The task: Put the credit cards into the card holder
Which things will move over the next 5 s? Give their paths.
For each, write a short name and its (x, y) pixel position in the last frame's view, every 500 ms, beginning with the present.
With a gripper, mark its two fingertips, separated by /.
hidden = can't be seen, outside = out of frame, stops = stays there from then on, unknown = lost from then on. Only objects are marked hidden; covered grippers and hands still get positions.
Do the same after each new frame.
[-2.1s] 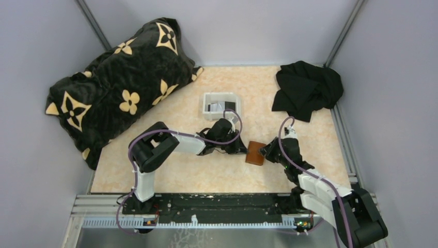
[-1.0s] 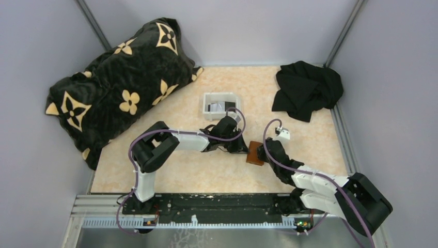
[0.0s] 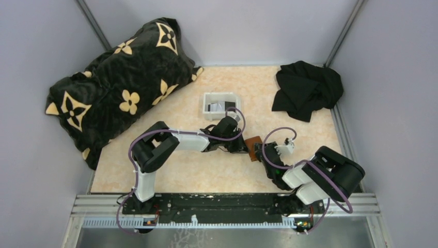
robot's left gripper: (248, 152)/(249, 152) (248, 152)/(249, 152) (248, 152)/(248, 152) (247, 152)/(248, 151) (242, 151)/(244, 151) (256, 133)/(258, 133) (259, 148)/(259, 148) (252, 149)/(253, 149) (246, 151)/(247, 151) stops

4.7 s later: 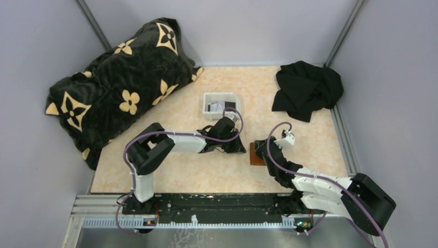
robot's right gripper: (256, 140)/(257, 141) (258, 137)/(261, 138) (267, 146)/(267, 146) (266, 150)/(266, 150) (262, 150)/(262, 150) (259, 146)/(262, 147) stops

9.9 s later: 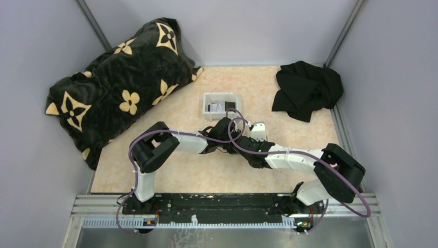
robot's left gripper: (249, 153)/(250, 153) (249, 153)/(250, 153) (249, 153)/(250, 153) (249, 153)/(250, 153) (249, 153)/(250, 153) (249, 152)/(250, 152) (244, 151)/(246, 150) (241, 154)/(243, 153) (243, 154)/(245, 154) (247, 152)/(248, 151) (239, 148)/(241, 148)
robot's right gripper: (260, 150)/(264, 150) (261, 149)/(263, 149) (261, 149)/(263, 149) (261, 149)/(263, 149) (261, 147)/(262, 147) (260, 147)/(262, 147) (260, 140)/(265, 141) (272, 137)/(275, 138) (274, 146)/(277, 149) (269, 146)/(272, 149) (263, 148)/(265, 151)

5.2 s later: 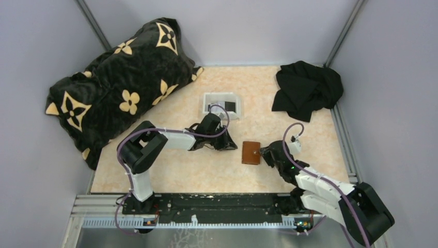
robot's left gripper: (235, 147)/(236, 147) (226, 148)/(228, 147) (230, 155)/(232, 154) (234, 158)/(236, 157) (236, 155)/(238, 155) stops
robot's right gripper: (260, 149)/(262, 152) (253, 145)/(256, 149) (257, 142)/(264, 147) (255, 143)/(262, 147) (250, 148)/(256, 150) (248, 148)/(254, 150) (249, 149)/(254, 150) (249, 149)/(254, 151) (249, 149)/(253, 150) (248, 147)/(253, 149) (249, 150)/(255, 152)

